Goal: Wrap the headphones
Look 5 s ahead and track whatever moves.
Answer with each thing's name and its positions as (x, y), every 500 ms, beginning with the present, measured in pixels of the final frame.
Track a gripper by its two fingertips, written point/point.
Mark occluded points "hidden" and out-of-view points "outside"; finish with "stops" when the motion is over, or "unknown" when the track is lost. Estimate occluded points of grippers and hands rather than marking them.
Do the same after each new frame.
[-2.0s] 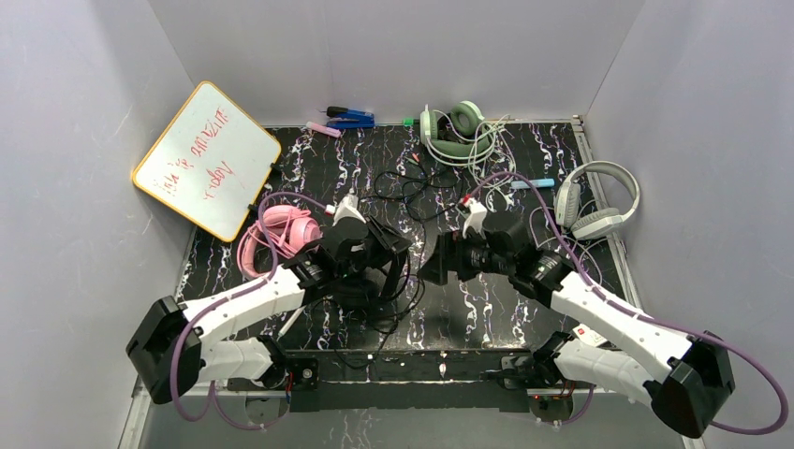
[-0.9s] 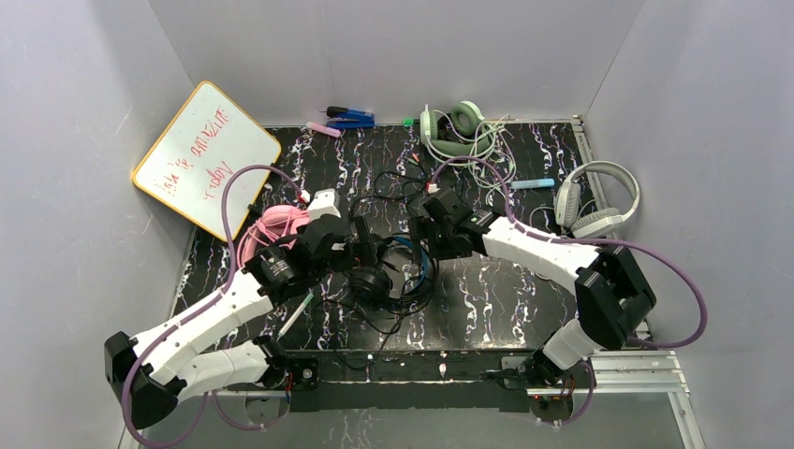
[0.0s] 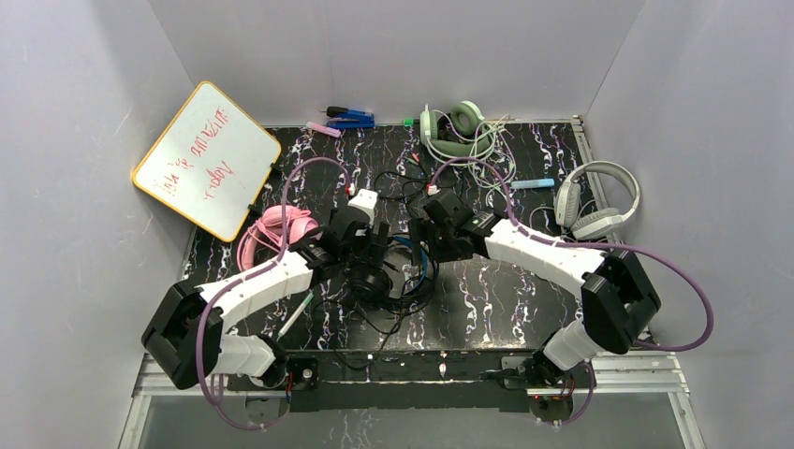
black and blue headphones: (391, 270) (390, 271) (390, 271) (389, 270) (388, 266) (390, 251) (429, 142) (434, 121) (436, 124) (439, 123) (443, 123)
robot's left gripper: (350, 239)/(380, 247) (348, 247)/(367, 251) (347, 251)/(365, 255) (346, 252)/(364, 255) (345, 252)/(365, 255) (345, 223)/(379, 231) (352, 230)/(379, 246) (400, 245)/(424, 264) (408, 231)/(434, 257) (438, 216)/(454, 251) (451, 218)/(455, 224)
robot's right gripper: (413, 262)/(446, 259) (407, 259)/(440, 255) (414, 262)/(446, 256) (421, 265)/(444, 262) (432, 267)/(433, 267) (440, 240)/(440, 240) (495, 151)/(495, 151) (481, 135)/(481, 135) (483, 141)/(483, 141) (486, 142)/(486, 142) (498, 131)/(498, 131)

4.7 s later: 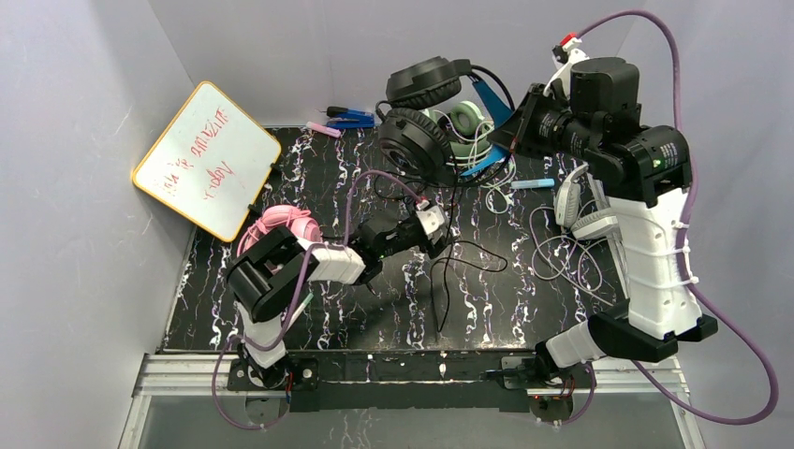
black and blue headphones: (439, 120) (447, 125) (455, 130) (452, 133) (448, 137) (444, 137) (440, 133) (436, 163) (433, 219) (431, 234) (429, 246)
robot's left gripper: (447, 212)/(459, 237) (419, 216)/(420, 217) (322, 192)/(324, 192) (279, 201)/(309, 187) (353, 192)/(378, 194) (392, 231)/(412, 262) (407, 226)/(429, 254) (426, 230)/(427, 231) (397, 205)/(398, 205) (399, 153)/(400, 154) (389, 175)/(390, 176)
robot's right gripper: (492, 136)/(492, 136) (500, 131)/(500, 131) (515, 150)/(515, 150) (558, 146)/(558, 146) (508, 156)/(508, 156) (497, 160)/(497, 160) (487, 159)/(487, 159) (482, 162)/(482, 162) (470, 223)/(470, 223) (460, 247)/(460, 247) (487, 235)/(487, 235)

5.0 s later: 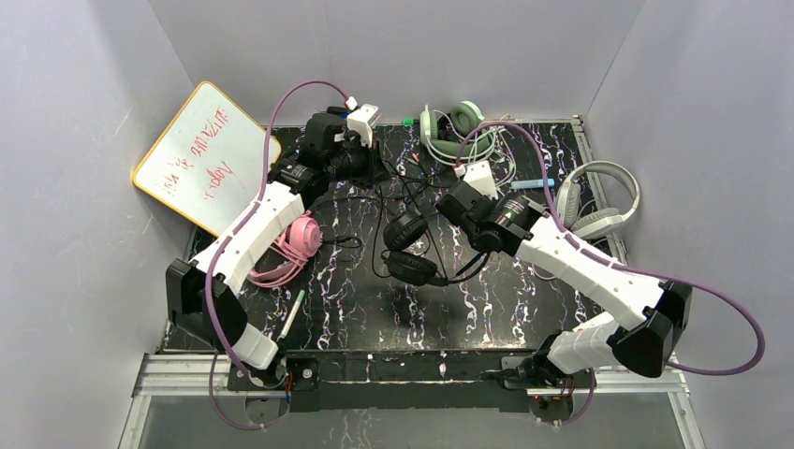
black and blue headphones: (429, 247) (427, 237) (419, 207) (417, 163) (420, 144) (422, 142) (428, 138) (447, 138) (431, 169) (423, 218) (421, 212)
robot's left gripper: (389, 176)/(391, 176) (405, 196)/(407, 196) (424, 223)/(425, 223) (424, 252)/(427, 253) (407, 255)/(428, 269) (432, 252)/(453, 282) (444, 261)/(444, 262) (413, 268)/(414, 269) (395, 248)/(396, 248) (404, 212)/(404, 212) (390, 198)/(394, 198)
robot's right gripper: (490, 232)/(490, 232) (490, 225)/(490, 225) (469, 213)/(469, 213) (466, 185)/(466, 185) (469, 169)/(469, 169) (470, 174)/(470, 174) (477, 170)/(477, 170) (500, 171)/(500, 171) (472, 186)/(472, 186) (452, 209)/(452, 209) (446, 201)/(446, 201)

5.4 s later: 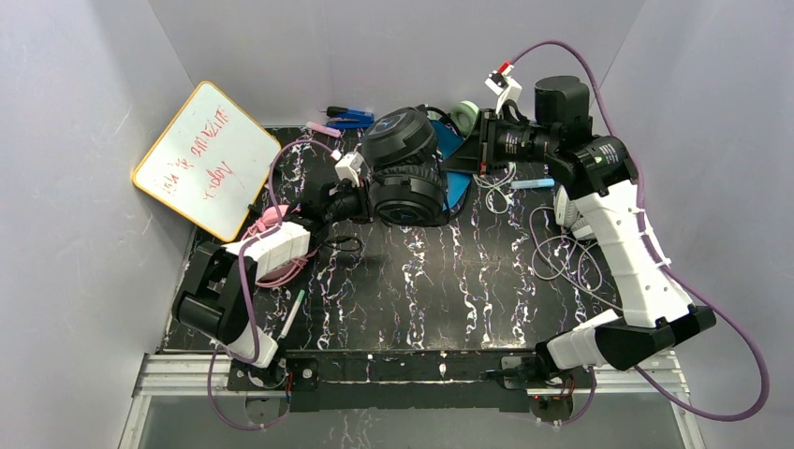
black and blue headphones: (416, 167) (421, 209) (410, 250) (421, 246) (420, 228) (415, 213) (415, 194) (417, 180) (419, 172) stops
robot's left gripper: (388, 208)/(391, 208) (371, 185)/(372, 185) (364, 162)/(366, 162) (374, 185)/(375, 185) (392, 221)/(393, 221) (412, 251)/(413, 251) (399, 236)/(417, 243) (360, 216)/(391, 235) (368, 234)/(393, 260) (357, 219)/(383, 251) (343, 212)/(364, 234)
robot's right gripper: (441, 165)/(441, 165) (456, 211)/(456, 211) (455, 236)/(455, 236) (478, 230)/(478, 230) (477, 214)/(477, 214) (466, 217)/(466, 217) (476, 196)/(476, 196) (481, 183)/(481, 183) (483, 165)/(483, 165) (484, 173)/(484, 173) (486, 175)/(486, 175)

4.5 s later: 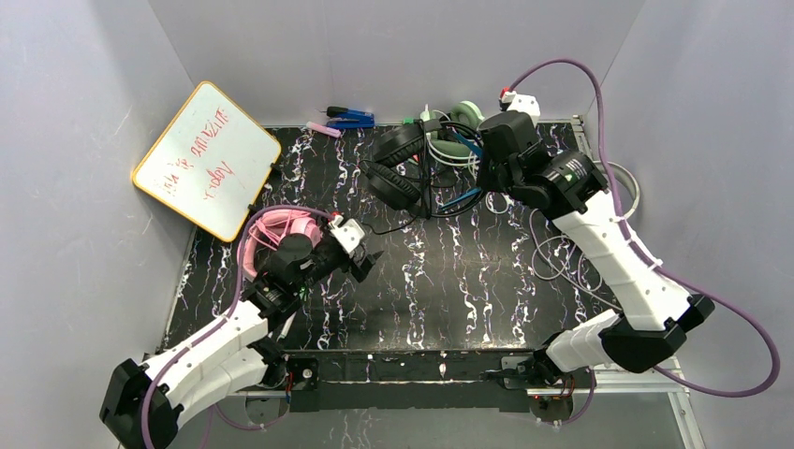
black and blue headphones: (419, 169) (423, 169) (428, 173) (436, 180) (429, 163) (433, 173) (418, 235) (411, 257) (402, 264) stops
robot's left gripper: (358, 219)/(384, 250) (341, 210)/(364, 234) (361, 225)/(362, 226) (378, 236)/(378, 237) (401, 277)/(401, 278) (390, 261)/(391, 262) (392, 239)/(393, 240) (377, 214)/(379, 216) (372, 195)/(374, 197) (369, 200)/(371, 201) (374, 205)/(375, 206)
robot's right gripper: (484, 173)/(484, 173) (485, 174)/(485, 174) (485, 180)/(485, 180) (499, 186)/(499, 186) (487, 171)/(487, 171) (502, 170)/(502, 170) (462, 222)/(462, 222) (452, 232)/(452, 232) (448, 235)/(448, 235) (454, 231)/(454, 231) (445, 238)/(445, 238)

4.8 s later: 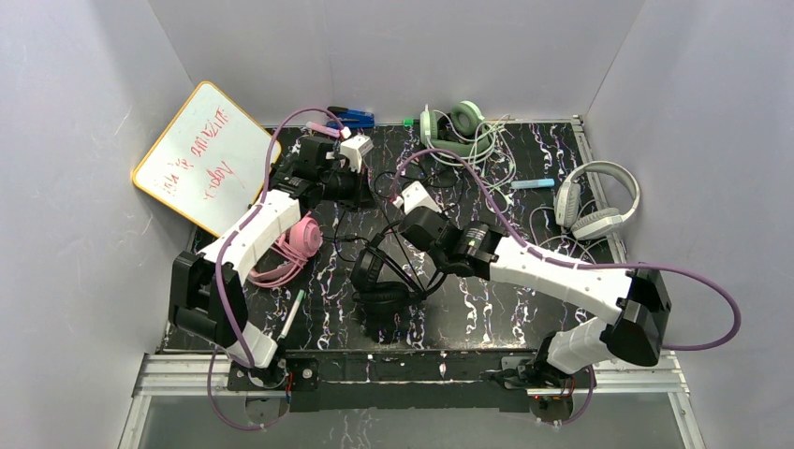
black and blue headphones: (396, 269) (402, 253) (409, 237) (422, 220) (427, 200) (420, 179) (421, 155) (432, 131) (437, 118) (447, 111) (459, 105)
robot's left gripper: (374, 204)/(376, 204) (378, 210)/(379, 210) (386, 211)/(388, 210) (401, 225)/(403, 225) (388, 227)/(398, 228) (361, 219)/(383, 245) (368, 207)/(387, 234) (390, 238)/(393, 241) (402, 277)/(404, 280) (437, 315)/(438, 319) (428, 301)/(429, 305)
robot's right gripper: (441, 237)/(441, 237) (460, 230)/(460, 230) (464, 225)/(464, 225) (483, 216)/(483, 216) (482, 208)/(482, 208) (481, 180)/(481, 180) (476, 167)/(476, 167) (491, 140)/(491, 140) (497, 137)/(497, 137) (492, 130)/(492, 130) (503, 131)/(503, 131)

